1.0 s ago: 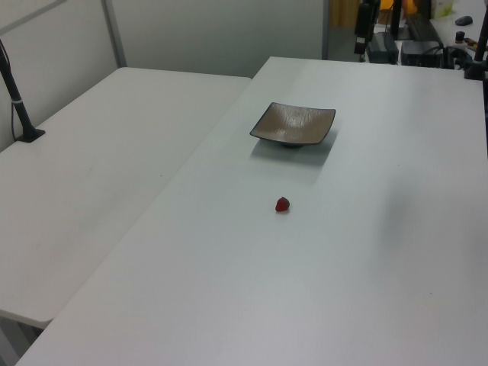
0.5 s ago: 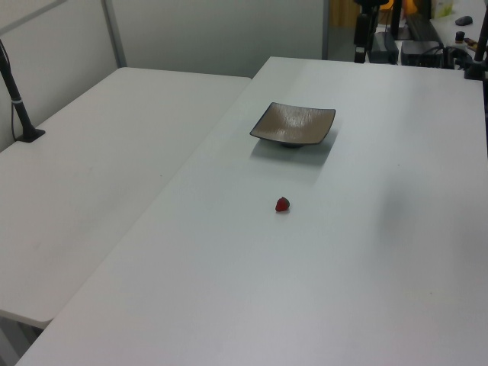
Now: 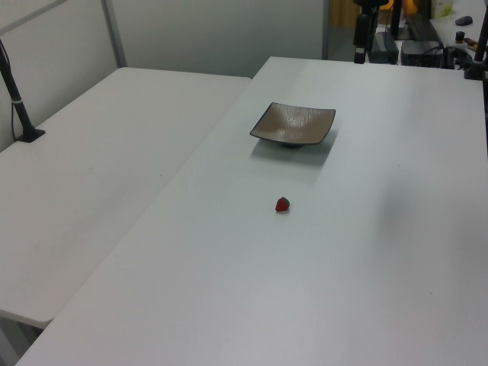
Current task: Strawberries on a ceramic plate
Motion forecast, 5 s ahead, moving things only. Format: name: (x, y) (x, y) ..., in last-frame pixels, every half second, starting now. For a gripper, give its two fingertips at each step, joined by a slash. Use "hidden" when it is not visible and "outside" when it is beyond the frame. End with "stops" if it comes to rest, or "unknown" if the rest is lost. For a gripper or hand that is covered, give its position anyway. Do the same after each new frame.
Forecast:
red strawberry: (283, 204) (283, 204) (283, 204) (283, 204) (283, 204) (283, 204) (283, 204) (282, 204) (281, 200) (294, 168) (324, 111)
black robot gripper: (359, 63)/(362, 54) (345, 79)/(349, 70) (317, 115)/(320, 105) (302, 144)/(304, 133) (292, 172)/(294, 159) (284, 195)/(286, 181) (282, 206)/(283, 193) (284, 208)/(283, 199) (284, 206)/(282, 199) (297, 174)/(295, 167) (327, 117)/(326, 111)

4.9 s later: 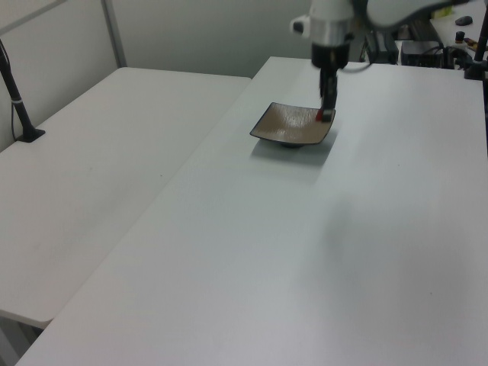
red strawberry: (323, 115) (336, 83) (341, 71) (323, 85) (301, 108) (292, 123) (289, 131) stops
black robot gripper: (326, 120)/(324, 114) (339, 90)/(337, 83) (342, 77)/(342, 71) (324, 90)/(323, 85) (302, 114)/(300, 108) (293, 129)/(291, 123) (290, 130)/(290, 122) (304, 106)/(305, 99) (348, 65)/(351, 58) (359, 63)/(364, 52) (358, 73)/(364, 62)

